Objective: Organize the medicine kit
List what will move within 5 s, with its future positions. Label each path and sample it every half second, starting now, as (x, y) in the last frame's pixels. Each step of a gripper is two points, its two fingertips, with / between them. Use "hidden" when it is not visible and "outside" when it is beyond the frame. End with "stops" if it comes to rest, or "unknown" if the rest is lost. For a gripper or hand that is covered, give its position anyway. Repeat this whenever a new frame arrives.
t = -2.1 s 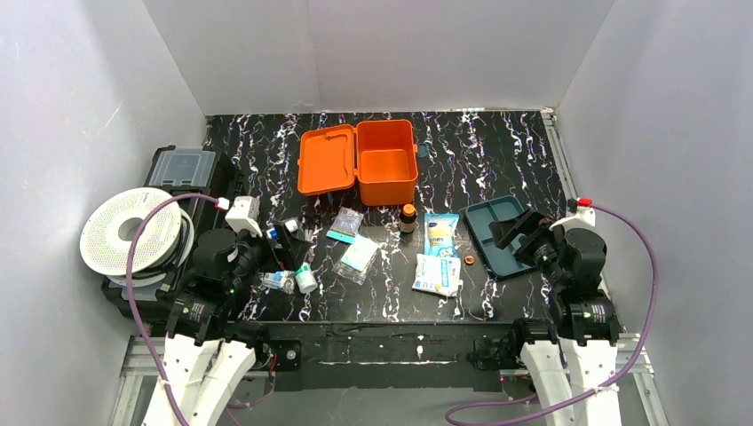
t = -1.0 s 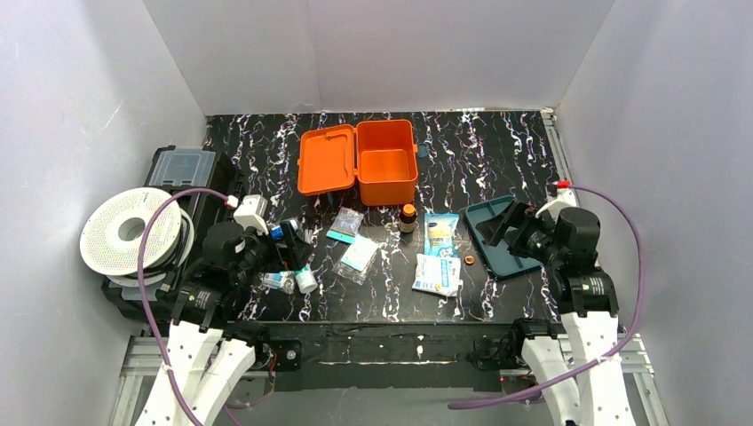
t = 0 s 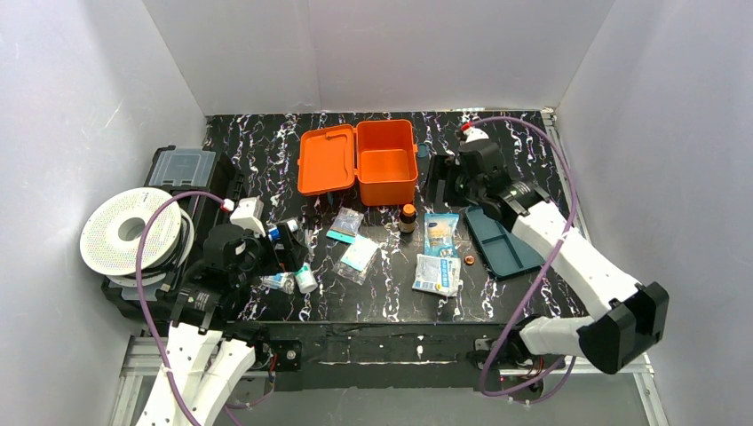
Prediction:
orange medicine box with hinged lid: (360, 161) (360, 161) (363, 162) (369, 162) (375, 163) (382, 165) (390, 168) (397, 171) stops
robot's right gripper: (423, 189)/(455, 192) (407, 153)/(435, 156) (407, 162)/(424, 164) (413, 168)/(418, 169) (420, 176)/(420, 176) (426, 193)/(426, 193) (422, 198)/(437, 209) (418, 209)/(443, 220) (399, 219)/(428, 226) (393, 217)/(420, 224) (394, 213)/(416, 221)

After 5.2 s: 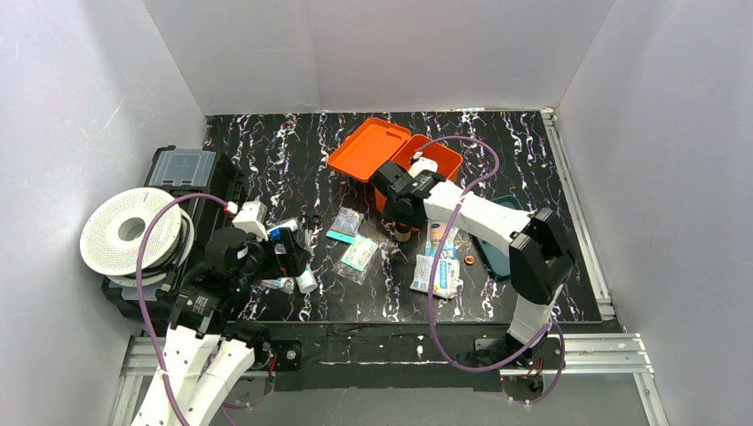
brown bottle with orange cap: (402, 228) (402, 228) (402, 228) (391, 251) (377, 276) (361, 301) (344, 303) (337, 301) (335, 301) (333, 302) (345, 274)
robot's left gripper: (276, 252)/(308, 254) (277, 252)/(309, 254) (277, 252)/(309, 254) (280, 252)/(312, 256) (308, 256)/(331, 267) (327, 277)/(336, 295) (331, 290)/(333, 306) (333, 299)/(333, 310) (334, 298)/(333, 311) (335, 301)/(334, 308) (337, 294)/(337, 300)
robot's right gripper: (394, 214)/(414, 221) (399, 216)/(413, 221) (401, 220)/(412, 224) (398, 226)/(410, 229) (396, 252)/(407, 252) (371, 285)/(375, 283) (350, 287)/(353, 284) (343, 285)/(346, 282) (339, 286)/(342, 282) (337, 285)/(341, 282) (349, 276)/(362, 265)

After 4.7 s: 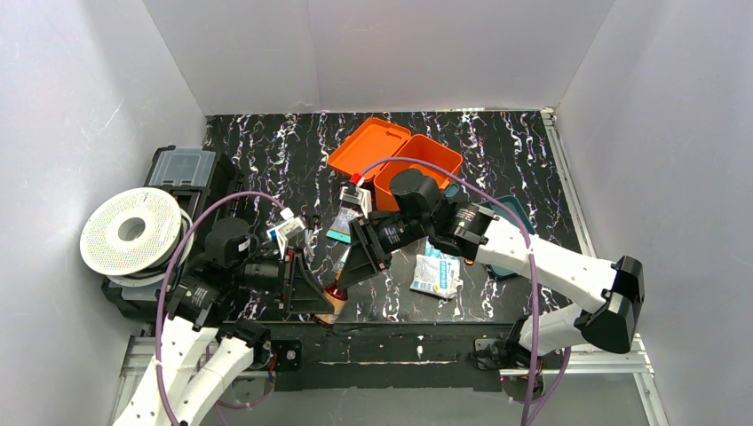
brown bottle with orange cap: (333, 302) (353, 255) (373, 207) (399, 173) (416, 165) (424, 179) (425, 187) (427, 193) (425, 188) (422, 187) (419, 186)
robot's left gripper: (335, 301)/(334, 307) (342, 277)/(343, 281) (367, 207)/(372, 207) (399, 169)/(406, 167) (416, 160)/(424, 159) (422, 179)/(430, 179) (425, 188)/(433, 189) (425, 185)/(444, 188) (430, 155)/(453, 160) (387, 165)/(415, 173) (315, 219)/(350, 224)
robot's right gripper: (338, 284)/(342, 281) (373, 261)/(391, 249) (419, 262)/(448, 255) (437, 260)/(467, 255) (440, 265)/(469, 260) (440, 270)/(469, 265) (439, 273)/(469, 267) (439, 274)/(469, 268) (441, 269)/(472, 263) (442, 266)/(476, 260) (425, 272)/(458, 265)

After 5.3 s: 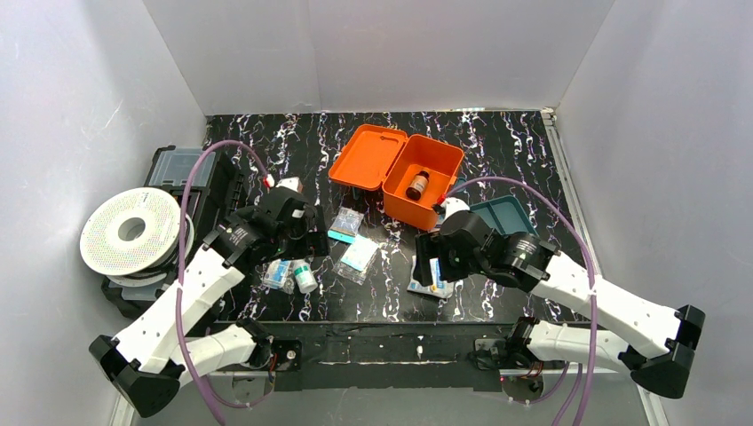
white bottle with green label: (304, 275) (304, 275) (304, 275) (304, 276) (305, 277) (327, 240) (350, 204) (376, 177) (402, 183) (424, 189) (426, 195)
robot's left gripper: (291, 249)/(327, 247) (281, 273)/(317, 266) (281, 278)/(315, 267) (288, 283)/(319, 273) (298, 278)/(308, 276) (298, 275)/(310, 272) (323, 211)/(336, 210) (380, 170)/(391, 171) (419, 174)/(428, 176) (421, 190)/(431, 192) (418, 210)/(428, 212)
robot's right gripper: (414, 275)/(446, 267) (408, 278)/(438, 271) (410, 283)/(440, 275) (412, 286)/(440, 278) (413, 286)/(438, 280) (413, 285)/(437, 279) (422, 284)/(445, 277) (436, 285)/(456, 275) (438, 295)/(456, 281) stops

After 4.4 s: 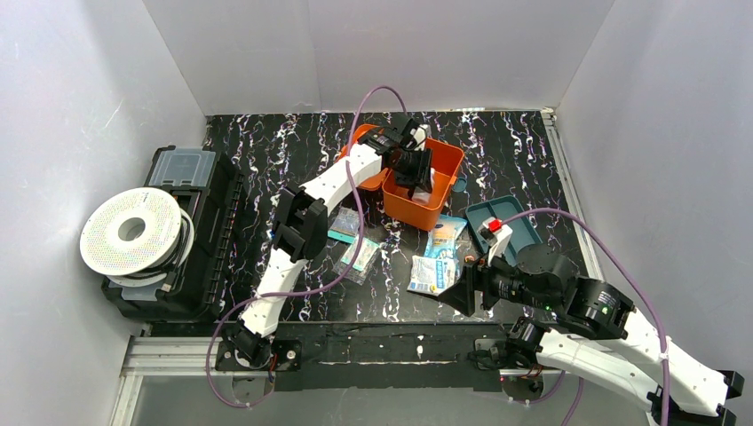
white bottle with green label: (424, 188) (426, 194) (428, 200) (431, 206) (431, 206) (431, 206) (431, 206) (431, 206) (431, 206) (431, 206) hidden
white packet with blue print: (432, 277) (432, 277) (432, 277) (432, 277) (432, 277) (432, 277) (432, 277) (430, 276) (427, 270) (425, 245) (429, 195)
robot's left gripper: (420, 187)/(430, 189) (419, 207)/(428, 209) (415, 212)/(435, 215) (418, 186)/(445, 192) (389, 177)/(420, 188) (339, 222)/(370, 235) (306, 259)/(336, 272) (292, 268)/(321, 281) stops
robot's right gripper: (438, 296)/(456, 282) (436, 295)/(456, 281) (441, 293)/(467, 281) (445, 284)/(474, 277) (441, 281)/(473, 279) (438, 280)/(468, 282) (437, 274)/(465, 279) (431, 275)/(454, 281) (439, 277)/(439, 277) (435, 247)/(435, 247) (441, 202)/(441, 202)

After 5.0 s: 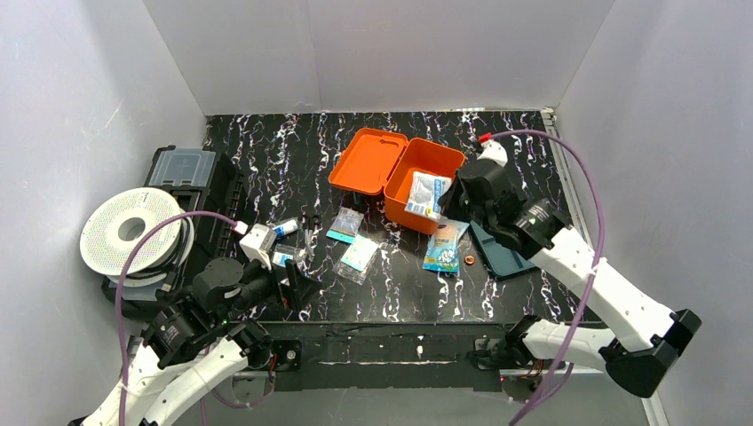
white packet with blue print: (429, 195) (421, 185) (415, 182) (413, 188) (411, 195) stops
blue cotton swab packet: (445, 245) (445, 245) (445, 245) (445, 245) (445, 245) (445, 245) (445, 245) (445, 244) (451, 243) (461, 229) (473, 208)
robot's right gripper: (442, 200)/(442, 200) (438, 179)/(438, 179) (414, 186)/(414, 186) (411, 194)/(423, 199) (431, 183)/(453, 192) (446, 226)/(472, 237) (440, 229)/(463, 241) (443, 238)/(461, 248) (452, 240)/(452, 240) (474, 241)/(474, 241) (482, 205)/(482, 205)

